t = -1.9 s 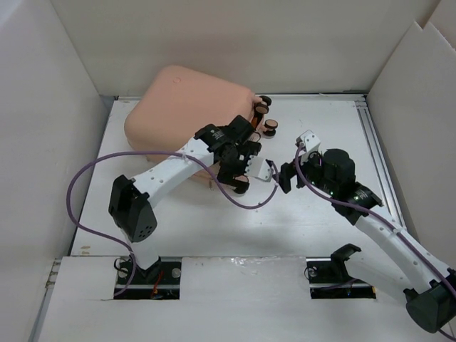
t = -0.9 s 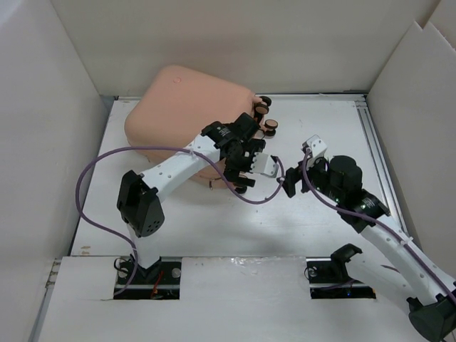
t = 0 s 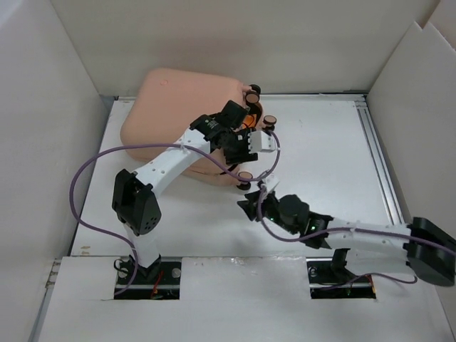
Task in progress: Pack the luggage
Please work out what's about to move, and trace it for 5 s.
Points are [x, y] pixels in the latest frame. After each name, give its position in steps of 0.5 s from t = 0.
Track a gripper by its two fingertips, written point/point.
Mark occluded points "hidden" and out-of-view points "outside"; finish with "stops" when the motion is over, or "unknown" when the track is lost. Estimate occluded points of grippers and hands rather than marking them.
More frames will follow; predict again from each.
pink hard-shell suitcase: [190, 125] [191, 125] [192, 125] [192, 125] [192, 125] [193, 126] [194, 126] [194, 127] [202, 131] stops
robot's left gripper: [242, 149]/[242, 161] [248, 147]/[249, 158] [251, 145]/[253, 157] [253, 146]/[254, 157] [254, 146]/[255, 157] [255, 144]/[256, 155] [256, 147]/[256, 158] [254, 154]/[252, 165] [239, 180]/[234, 191] [242, 181]/[236, 192] [243, 179]/[238, 191]
robot's right gripper: [238, 200]/[244, 194] [218, 183]/[230, 179] [224, 177]/[230, 176] [229, 176]/[229, 176] [230, 176]/[230, 176] [240, 174]/[240, 174] [250, 168]/[250, 168] [253, 151]/[253, 151] [274, 138]/[274, 138] [277, 125]/[277, 125] [268, 112]/[268, 112]

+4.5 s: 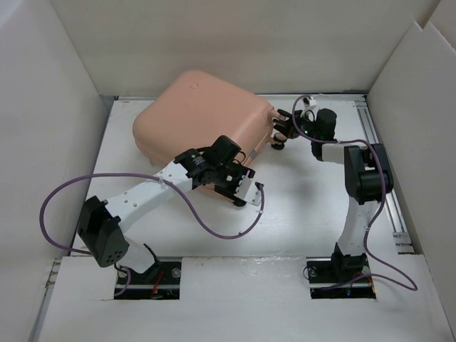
pink hard-shell suitcase: [202, 133] [200, 133] [197, 133] [195, 132] [202, 126] [218, 124] [220, 123] [219, 123] stops
robot's left gripper: [242, 181]/[236, 192] [243, 179]/[238, 191] [209, 108]/[225, 131] [114, 166]/[126, 164] [133, 136]/[147, 138] [155, 85]/[178, 100] [192, 159]/[202, 185] [194, 169]/[201, 179] [192, 170]/[199, 179] [194, 168]/[201, 178] [183, 126]/[199, 142]
robot's right gripper: [277, 125]/[277, 125] [268, 112]/[268, 112] [265, 112]/[265, 112] [265, 118]/[265, 118] [258, 151]/[258, 151] [243, 178]/[243, 178] [230, 180]/[230, 180] [231, 181]/[231, 181] [284, 146]/[284, 146] [287, 110]/[287, 110] [280, 109]/[280, 109]

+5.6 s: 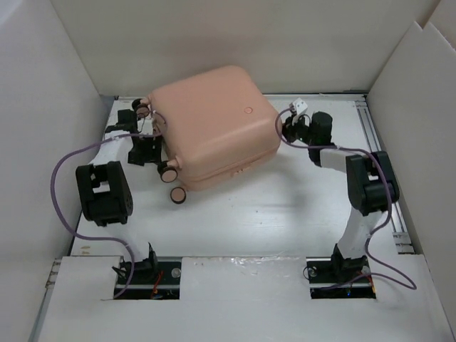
pink hard-shell suitcase: [214, 128] [213, 138] [214, 149] [217, 153] [219, 152] [220, 152] [220, 152] [221, 152] [212, 145] [206, 145] [206, 145]
robot's left gripper: [146, 163]/[161, 164] [134, 108]/[150, 117] [208, 110]/[221, 134] [219, 153]/[228, 176] [223, 149]/[235, 172] [253, 155]/[259, 179] [272, 201]/[276, 225] [271, 195]/[275, 209] [245, 207]/[245, 211] [234, 204]/[233, 208] [245, 161]/[251, 192]
robot's right gripper: [275, 127]/[275, 127] [233, 197]/[233, 197] [219, 220]/[219, 220] [251, 208]/[251, 208] [301, 170]/[301, 170] [294, 143]/[294, 143] [297, 144]/[297, 144] [298, 145]/[298, 145] [284, 153]/[284, 153] [274, 154]/[274, 154] [273, 134]/[289, 127]

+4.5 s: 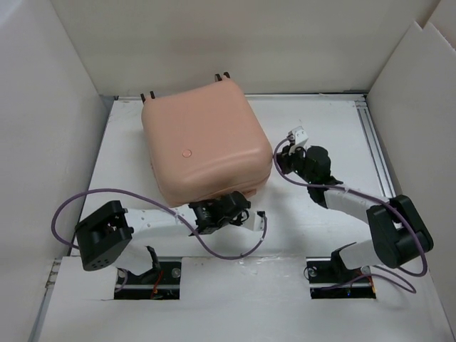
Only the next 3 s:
pink hard-shell suitcase: [206, 145] [206, 145] [206, 145] [212, 145] stops
robot's left gripper: [233, 203]/[233, 209] [244, 151]/[253, 182] [109, 132]/[137, 133] [132, 146]/[156, 148] [121, 148]/[146, 145] [76, 150]/[104, 142] [80, 156]/[109, 149]
robot's right gripper: [274, 154]/[274, 154] [273, 129]/[289, 122] [262, 126]/[277, 120] [267, 143]/[282, 139] [293, 136]/[311, 133] [345, 138]/[377, 138] [347, 149]/[379, 151]

